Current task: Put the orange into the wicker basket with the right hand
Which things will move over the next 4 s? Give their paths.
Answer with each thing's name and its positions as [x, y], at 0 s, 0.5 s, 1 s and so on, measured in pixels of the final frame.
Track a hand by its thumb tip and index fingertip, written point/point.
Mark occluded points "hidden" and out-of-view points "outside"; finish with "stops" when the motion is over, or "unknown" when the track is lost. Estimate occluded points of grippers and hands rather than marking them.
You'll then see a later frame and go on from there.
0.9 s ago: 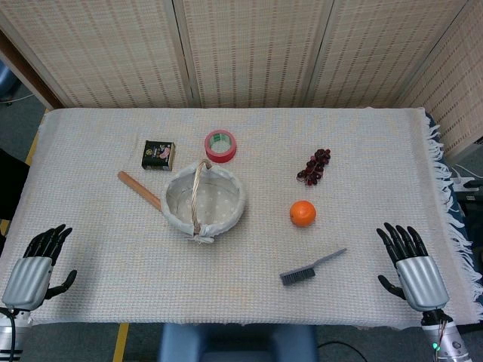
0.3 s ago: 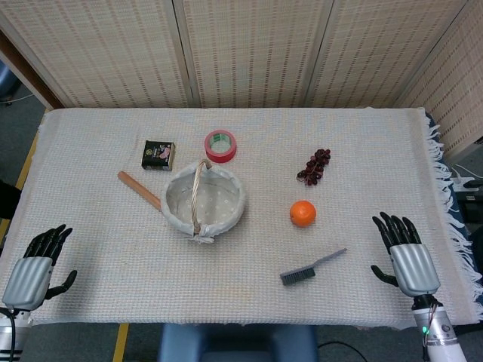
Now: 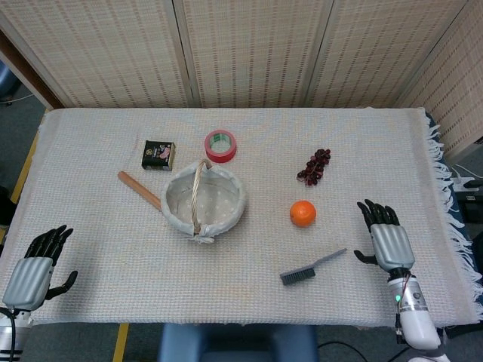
orange: [303, 213] [303, 213] [303, 213] [293, 210] [263, 201] [239, 202] [227, 193] [212, 197] [211, 197]
right robot hand: [355, 251]/[358, 202] [297, 237]/[298, 192] [292, 230]/[295, 189] [280, 221]/[284, 184] [251, 212]/[251, 177] [227, 214]/[226, 183] [221, 211]/[217, 170] [234, 211]/[229, 164] [322, 243]/[317, 195]

